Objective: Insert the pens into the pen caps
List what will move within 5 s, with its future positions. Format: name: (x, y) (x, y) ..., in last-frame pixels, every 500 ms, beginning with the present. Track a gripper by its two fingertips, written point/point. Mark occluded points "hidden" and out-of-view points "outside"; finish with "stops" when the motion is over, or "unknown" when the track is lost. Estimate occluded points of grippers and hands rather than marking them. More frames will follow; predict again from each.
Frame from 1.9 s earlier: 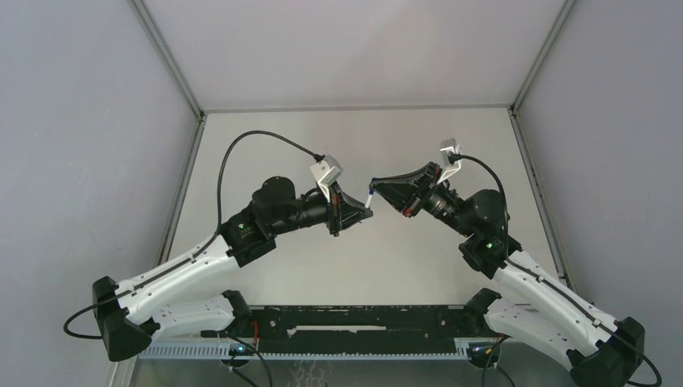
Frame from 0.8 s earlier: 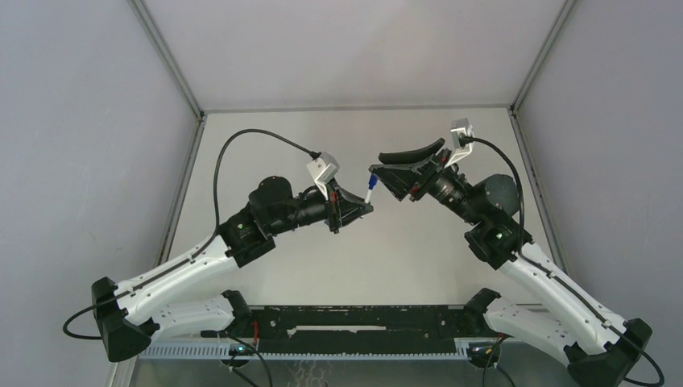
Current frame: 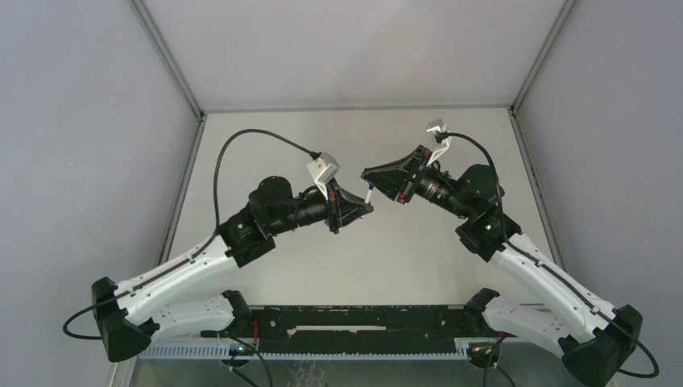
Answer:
white pen: (367, 200) (367, 202) (362, 206) (357, 209) (354, 211) (351, 215) (342, 228) (340, 231) (347, 205) (346, 186) (322, 185)
blue pen cap: (372, 182) (371, 185) (367, 189) (362, 192) (357, 195) (354, 199) (346, 212) (345, 215) (354, 187) (351, 166) (320, 163)
robot's left gripper: (372, 207)/(372, 207) (372, 209)/(372, 209) (366, 211)/(366, 211) (361, 213)/(361, 213) (358, 215)/(358, 215) (355, 216)/(355, 216) (351, 225)/(351, 225) (334, 248)/(334, 248) (352, 206)/(352, 206) (353, 188)/(353, 188) (332, 181)/(332, 181)
robot's right gripper: (364, 172)/(365, 170) (362, 177)/(363, 176) (358, 183)/(358, 181) (351, 186)/(352, 185) (348, 190)/(349, 188) (343, 193)/(344, 192) (341, 204)/(343, 202) (330, 227)/(331, 226) (346, 178)/(347, 177) (341, 178)/(344, 172) (362, 199)/(366, 185)

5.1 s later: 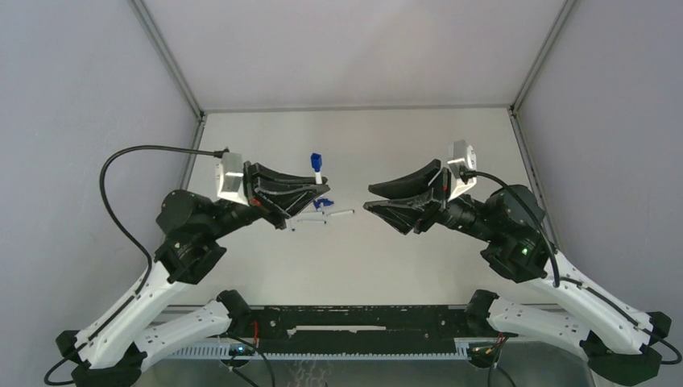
white pen: (319, 185) (305, 190) (309, 183) (336, 175) (344, 184) (345, 184) (345, 184) (346, 186) (346, 189) stops
blue pen cap: (316, 163) (296, 170) (302, 161) (338, 154) (348, 164) (348, 165) (349, 165) (351, 166) (352, 169) stops
robot's left gripper: (329, 182)/(329, 182) (315, 188)/(315, 188) (319, 179)/(319, 179) (344, 180)/(344, 180) (350, 190)/(350, 190) (351, 190)/(351, 190) (351, 190)/(351, 190) (351, 191)/(351, 191) (353, 192)/(353, 192) stops
robot's right gripper: (365, 202)/(368, 187) (368, 216)/(371, 200) (365, 185)/(373, 170) (362, 138)/(376, 126) (345, 153)/(354, 143) (343, 158)/(349, 153) (347, 154)/(348, 153) (351, 155)/(352, 154) (352, 156)/(353, 155) (350, 162)/(350, 161) (349, 161)/(349, 159)

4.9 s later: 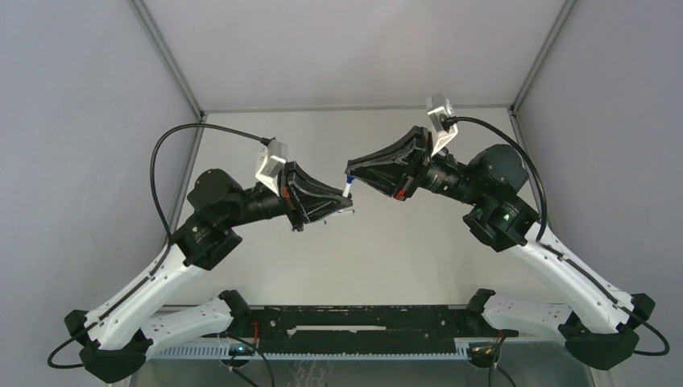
blue pen cap: (351, 174) (351, 168) (351, 166) (357, 159) (359, 163) (359, 167) (356, 166) (355, 166) (355, 166) (352, 170) (345, 172)
robot's right gripper: (349, 164)/(349, 162) (351, 155)/(352, 153) (349, 155)/(351, 155) (359, 146)/(360, 145) (358, 153)/(359, 152) (358, 156)/(359, 155) (355, 155)/(356, 154) (354, 155)/(355, 154) (355, 153)/(356, 152) (349, 162)/(350, 161) (340, 166)/(341, 165)

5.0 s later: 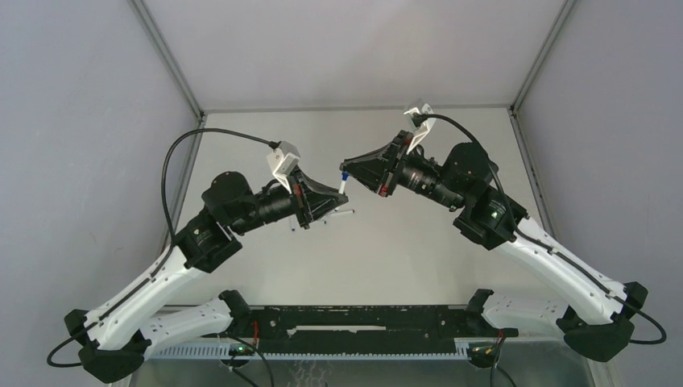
white pen: (340, 192) (329, 191) (322, 197) (322, 188) hidden hidden hidden (280, 213) (288, 211) (293, 211) (293, 214)
blue pen cap: (346, 172) (334, 171) (327, 178) (326, 170) hidden hidden hidden hidden hidden hidden hidden
robot's left gripper: (346, 195)/(346, 195) (334, 188)/(334, 188) (325, 194)/(325, 194) (328, 184)/(328, 184) (317, 164)/(317, 164) (302, 182)/(302, 182) (279, 214)/(279, 214) (282, 217)/(282, 217) (290, 215)/(290, 215) (297, 217)/(297, 217) (294, 220)/(295, 220)
robot's right gripper: (342, 166)/(343, 165) (326, 167)/(327, 165) (319, 180)/(320, 178) (321, 162)/(322, 161) (318, 184)/(324, 174) (348, 204)/(357, 196) (357, 223)/(365, 216) (362, 222)/(370, 215) stops

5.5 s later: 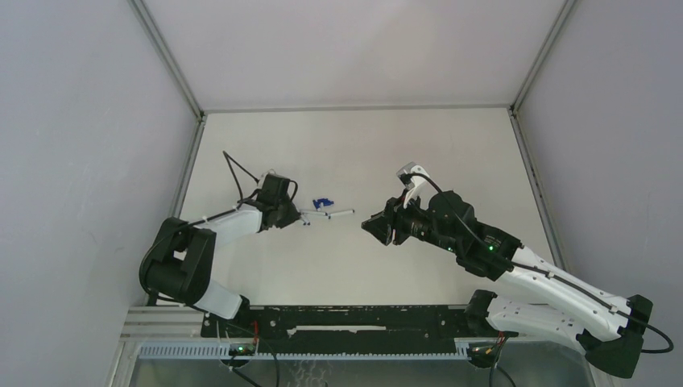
white pen: (339, 214) (339, 214) (339, 214) (340, 214) (340, 215) (340, 215) (340, 215) (340, 215) (340, 215) (343, 218) (349, 226)
robot's left gripper: (294, 219)/(299, 217) (285, 221)/(298, 214) (285, 215)/(302, 207) (292, 210)/(310, 202) (300, 205)/(319, 199) (279, 189)/(301, 181) (256, 181)/(281, 175) (248, 184)/(274, 178) stops
robot's right gripper: (363, 223)/(372, 217) (363, 223)/(372, 217) (364, 225)/(373, 219) (366, 226)/(374, 221) (365, 227)/(374, 221) (365, 225)/(374, 220) (342, 220)/(350, 213) (333, 213)/(339, 206) (341, 212)/(346, 204) (342, 215)/(345, 210) (353, 225)/(353, 224)

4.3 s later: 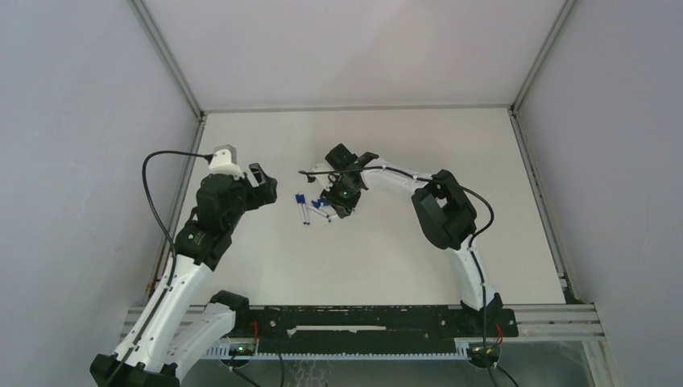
white pen: (340, 215) (347, 223) (353, 230) (354, 234) (355, 225) (350, 198) (342, 189) (336, 191) (336, 191) (313, 178) (273, 181)
robot's left gripper: (248, 186)/(274, 180) (247, 186)/(273, 180) (248, 186)/(274, 180) (247, 186)/(273, 180) (262, 186)/(288, 183) (305, 195)/(322, 201) (330, 198)/(341, 205) (339, 193)/(345, 197) (344, 195)/(344, 196) (324, 182)/(324, 182) (279, 181)/(279, 181)
robot's right gripper: (341, 215)/(345, 208) (347, 218)/(348, 216) (353, 233)/(354, 230) (346, 231)/(348, 229) (357, 230)/(357, 230) (350, 185)/(350, 185) (342, 178)/(342, 178) (336, 182)/(336, 182) (335, 183)/(335, 183) (340, 186)/(346, 183) (333, 181)/(341, 176)

